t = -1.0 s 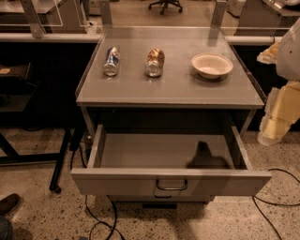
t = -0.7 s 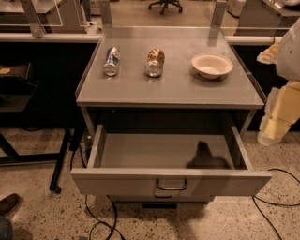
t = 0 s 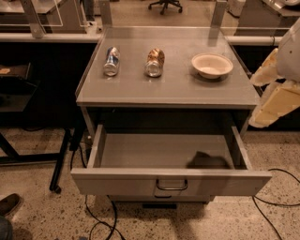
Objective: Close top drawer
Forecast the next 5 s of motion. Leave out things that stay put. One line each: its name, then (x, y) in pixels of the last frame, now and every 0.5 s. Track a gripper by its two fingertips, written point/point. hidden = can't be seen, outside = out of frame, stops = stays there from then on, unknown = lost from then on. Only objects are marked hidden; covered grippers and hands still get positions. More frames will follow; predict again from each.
grey top drawer: (169, 155) (169, 155) (169, 155) (169, 155) (169, 155) (169, 155) (169, 155) (169, 155) (169, 155) (169, 153) (168, 148)
robot gripper with yellow fingers: (255, 123)/(252, 81) (253, 106)/(251, 95) (253, 111)/(251, 106) (252, 133)/(250, 127) (247, 173)/(245, 166) (239, 184)/(237, 178) (217, 195)/(215, 190) (215, 196)/(213, 190) (207, 197)/(205, 192) (205, 186)/(203, 182) (205, 175)/(203, 171)

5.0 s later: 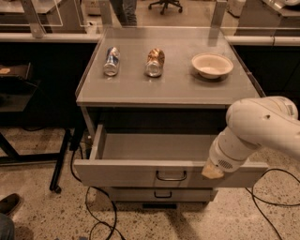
grey top drawer: (168, 148) (168, 143) (168, 142) (168, 140) (167, 133) (167, 133) (167, 130) (166, 123) (166, 121) stops
robot gripper with yellow fingers: (205, 175)/(203, 171) (204, 167)/(202, 164) (206, 168)/(204, 164) (207, 165)/(205, 162) (205, 158)/(203, 154) (204, 157)/(202, 153) (203, 150)/(201, 146) (202, 139)/(200, 136) (203, 134)/(201, 130) (208, 138)/(206, 135) (214, 143)/(211, 139)

